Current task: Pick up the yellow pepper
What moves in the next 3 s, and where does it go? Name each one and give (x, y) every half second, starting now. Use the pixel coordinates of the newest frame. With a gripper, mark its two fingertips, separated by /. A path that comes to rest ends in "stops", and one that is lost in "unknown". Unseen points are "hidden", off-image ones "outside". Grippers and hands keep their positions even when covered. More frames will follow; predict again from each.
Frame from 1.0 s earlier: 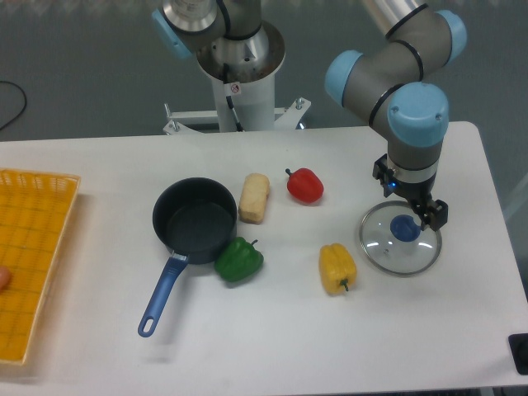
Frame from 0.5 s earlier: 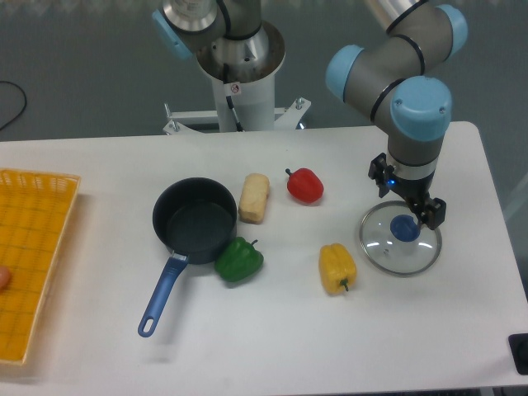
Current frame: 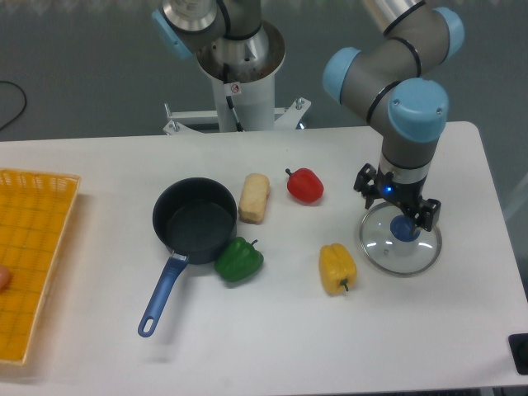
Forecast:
gripper: (411, 231)/(370, 207) (399, 244)/(351, 234) (379, 242)/(334, 247) (361, 258)/(317, 261) (361, 267)/(318, 270) (359, 269)/(318, 271) (352, 270)/(327, 271)

